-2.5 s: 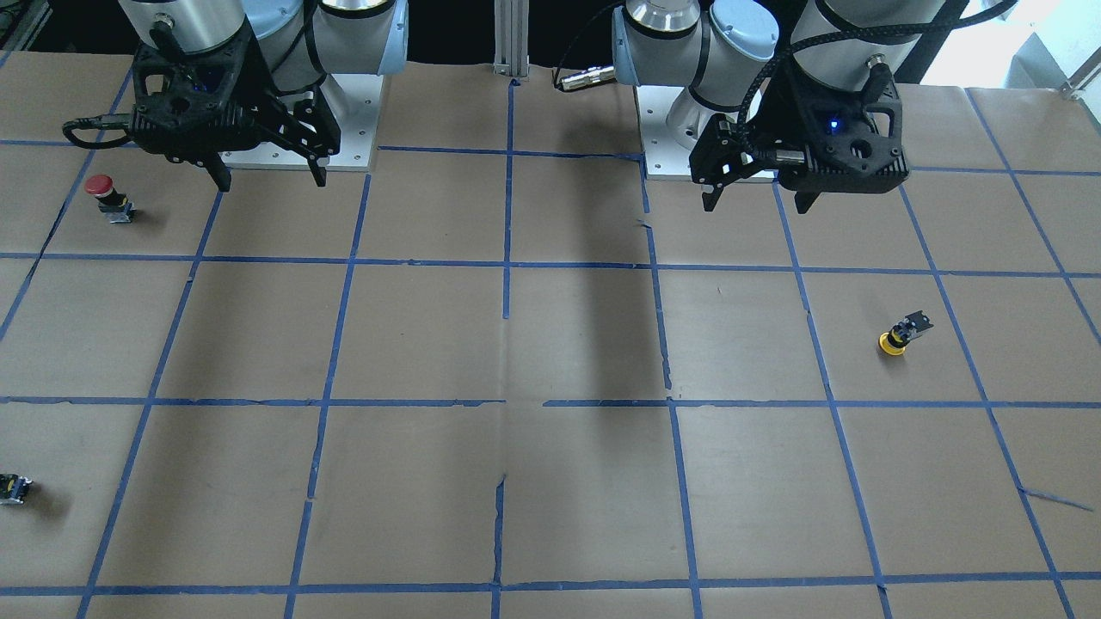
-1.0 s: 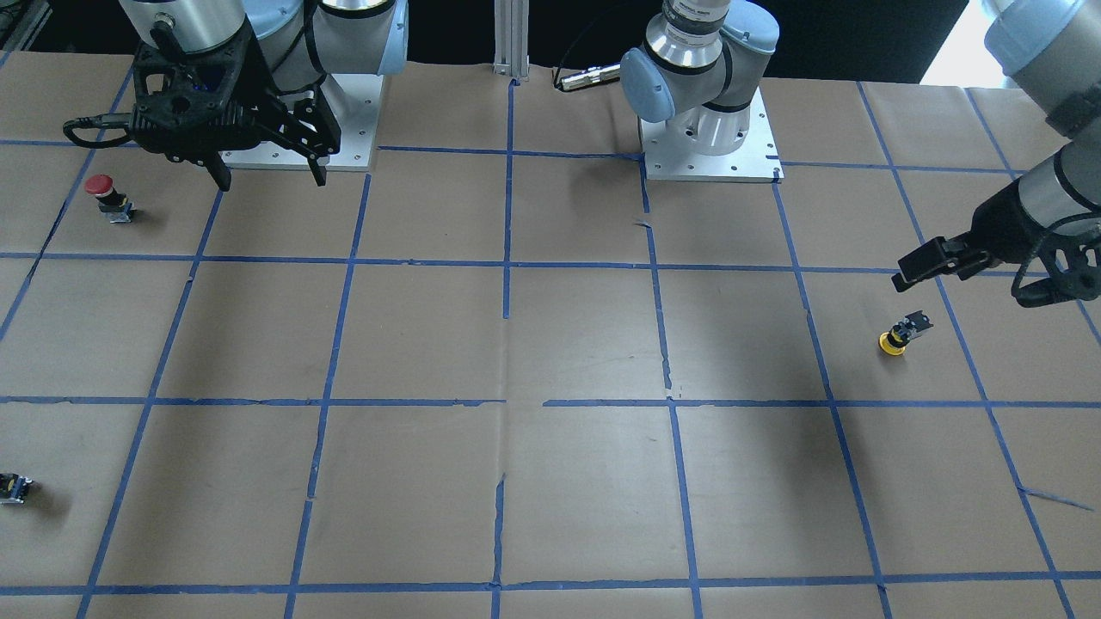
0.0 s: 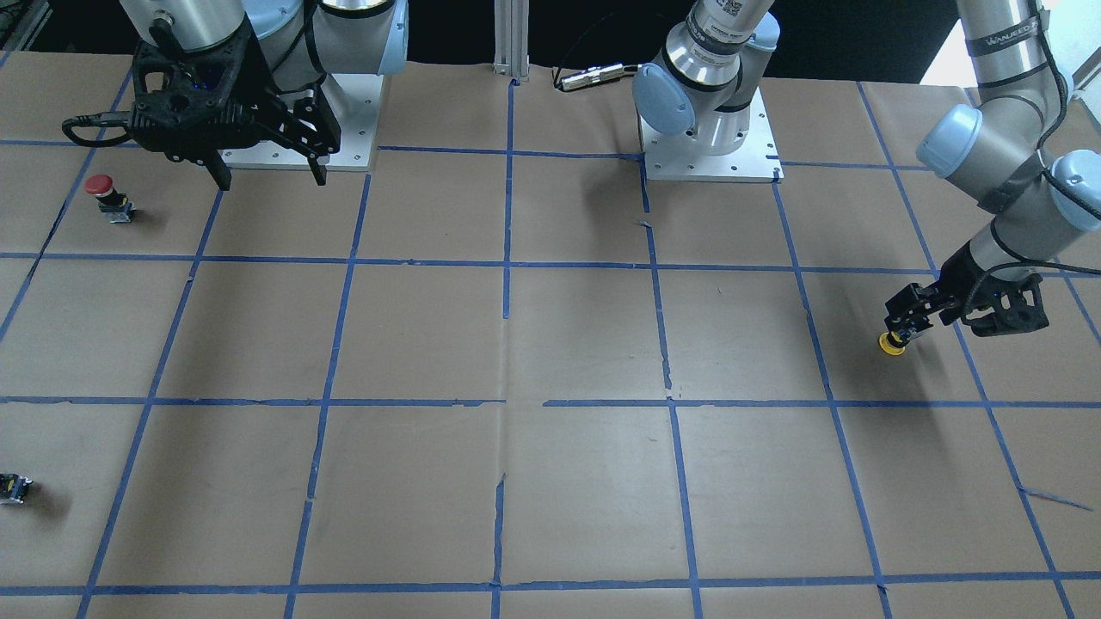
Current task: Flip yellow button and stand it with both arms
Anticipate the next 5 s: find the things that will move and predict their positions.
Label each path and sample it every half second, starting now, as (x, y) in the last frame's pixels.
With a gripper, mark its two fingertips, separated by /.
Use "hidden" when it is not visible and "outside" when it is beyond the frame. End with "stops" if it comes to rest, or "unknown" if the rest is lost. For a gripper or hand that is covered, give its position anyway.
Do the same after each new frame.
yellow push button: (905, 332) (905, 332) (905, 332) (901, 332) (890, 311) (802, 268) (671, 214) (540, 161) (476, 126) (453, 102) (430, 78)
robot's left gripper: (938, 320)/(888, 325) (938, 324)/(890, 332) (933, 325)/(891, 333) (921, 330)/(900, 333) (919, 304)/(899, 305) (833, 302)/(815, 295) (690, 259)/(676, 238) (557, 190)/(548, 159) (480, 129)/(476, 92) (458, 106)/(456, 66) (442, 89)/(441, 48)
robot's right gripper: (319, 182)/(232, 186) (319, 182)/(232, 186) (319, 182)/(232, 186) (319, 183)/(232, 188) (319, 184)/(232, 188) (314, 185)/(227, 189) (261, 191)/(172, 191) (220, 164)/(172, 174) (254, 112)/(269, 148) (269, 101)/(293, 137) (286, 84)/(309, 114)

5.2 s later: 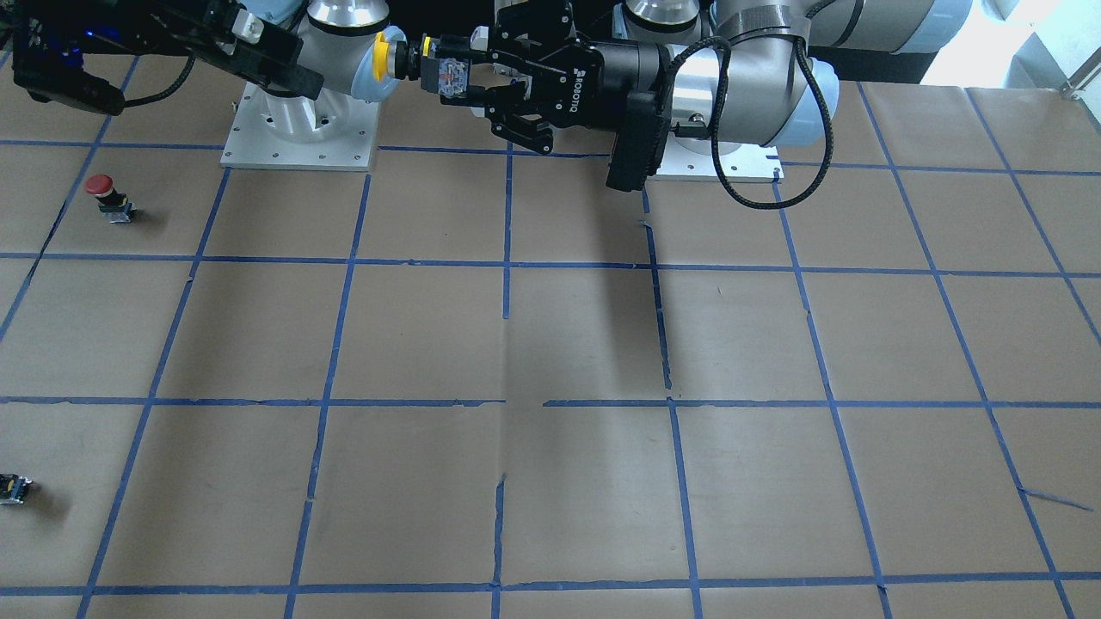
yellow push button: (421, 69) (419, 61) (417, 53) (415, 45) (415, 45) (415, 46) (413, 48) (407, 53) (360, 88) (302, 129) (223, 176)
robot's left gripper: (439, 87)/(438, 46) (432, 75)/(434, 32) (432, 68)/(434, 24) (431, 67)/(434, 22) (431, 69)/(434, 24) (432, 69)/(434, 24) (433, 78)/(435, 24) (446, 101)/outside (477, 155)/(460, 74) (563, 244)/(516, 190) (714, 294)/(642, 273)
robot's right gripper: (301, 60)/(322, 91) (342, 64)/(354, 84) (374, 46)/(379, 69) (383, 21)/(386, 50) (394, 21)/(395, 37) (388, 14)/(389, 33) (385, 15)/(386, 33) (381, 21)/(381, 38) (359, 60)/(346, 70) (293, 109)/(267, 114) (234, 183)/(202, 187)

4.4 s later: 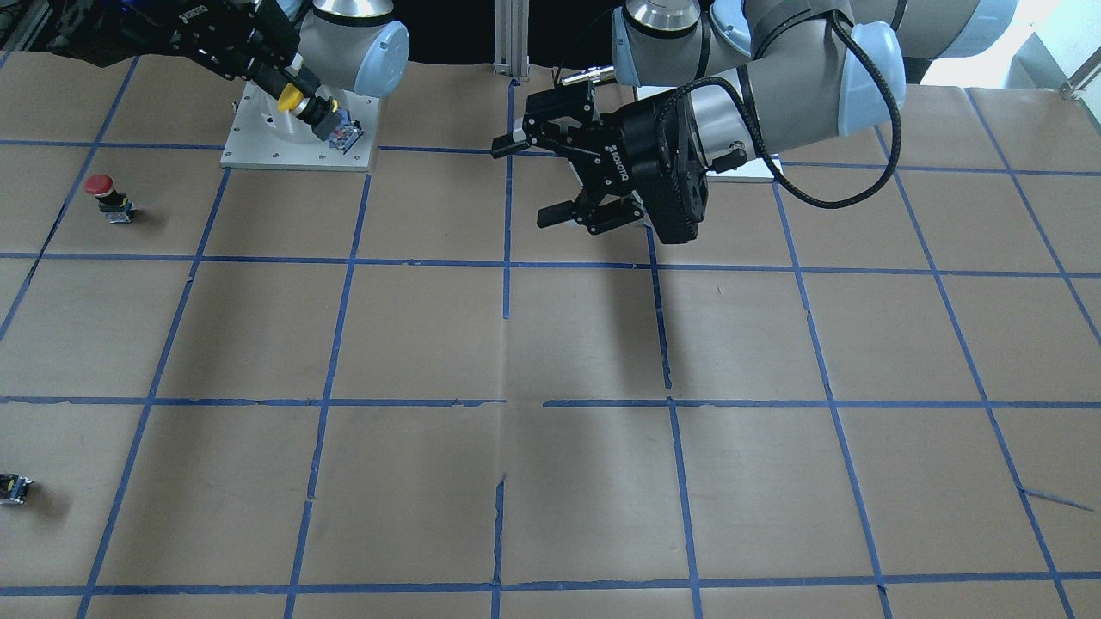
yellow push button: (322, 117) (243, 164) (164, 212) (85, 259) (61, 284) (47, 299) (48, 298) (54, 302) (62, 307) (70, 313) (71, 313)
robot's left gripper: (535, 216)/(495, 154) (676, 298)/(609, 270) (787, 255)/(707, 247) (800, 232)/(720, 232) (801, 231)/(720, 231) (801, 231)/(719, 230) (801, 232)/(719, 232) (803, 232)/(721, 233) (803, 229)/(722, 231) (797, 228)/(717, 232) (794, 228)/(714, 232)
robot's right gripper: (314, 93)/(291, 99) (244, 167)/(213, 171) (180, 208)/(148, 215) (88, 240)/(55, 251) (45, 276)/(12, 288) (50, 280)/(18, 290) (50, 283)/(23, 278) (52, 285)/(28, 276) (55, 291)/(32, 281) (63, 294)/(24, 280) (27, 285)/outside

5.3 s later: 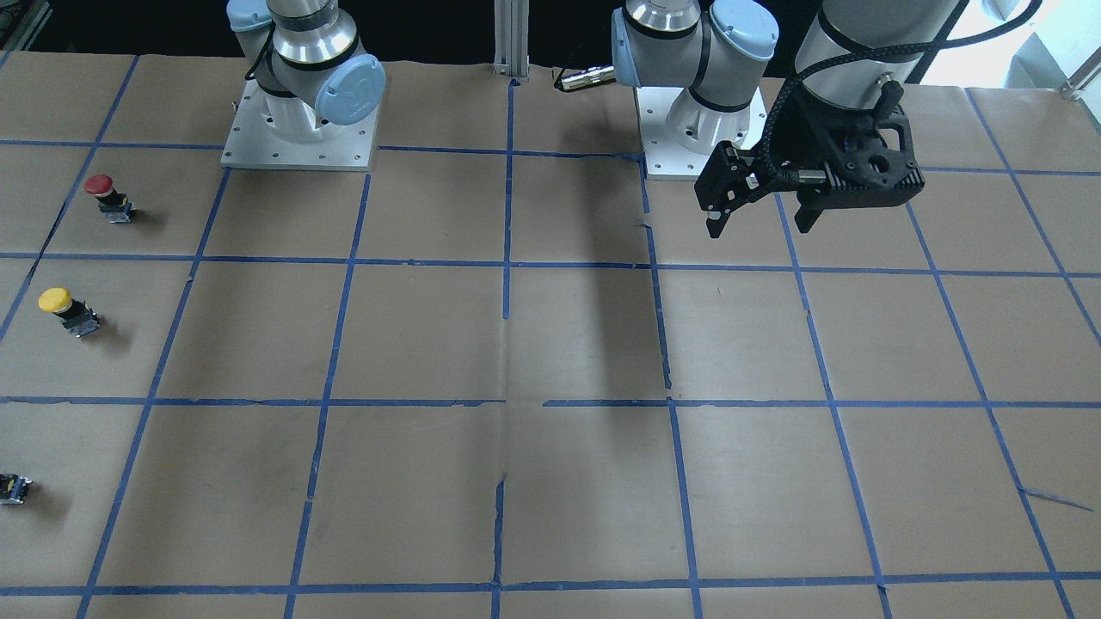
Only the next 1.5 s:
robot's right gripper: outside (40, 234)/outside (243, 229)/(145, 230) (338, 237)/(244, 248)

